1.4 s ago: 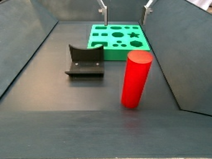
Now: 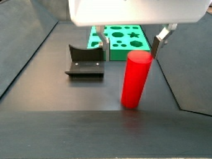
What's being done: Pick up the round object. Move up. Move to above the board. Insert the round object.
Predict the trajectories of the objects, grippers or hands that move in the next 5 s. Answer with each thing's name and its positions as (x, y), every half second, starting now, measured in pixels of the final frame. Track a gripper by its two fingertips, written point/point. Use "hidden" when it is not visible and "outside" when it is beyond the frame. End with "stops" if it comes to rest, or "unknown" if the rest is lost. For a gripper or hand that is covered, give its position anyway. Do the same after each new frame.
red cylinder: (136, 79) (135, 79) (135, 79) (134, 79) (132, 75) (132, 70) (135, 57) (141, 35) (145, 23) (138, 15) (127, 7)
gripper: (111, 58)/(151, 56) (113, 60)/(152, 57) (117, 70)/(153, 67) (126, 72)/(142, 71) (124, 69)/(140, 68) (122, 68)/(138, 67) (125, 49)/(143, 49) (131, 22)/(151, 20) outside outside outside

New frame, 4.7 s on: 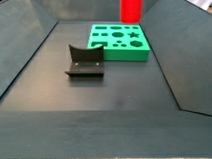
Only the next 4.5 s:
red cylinder: (131, 11) (125, 5) (122, 1) hidden (119, 5) (119, 9) (119, 13) (119, 17) (118, 19) (117, 21)
gripper: outside outside outside outside outside outside (112, 4)/(122, 4) (114, 7)/(124, 6) (113, 10)/(122, 10) (112, 17)/(121, 16)

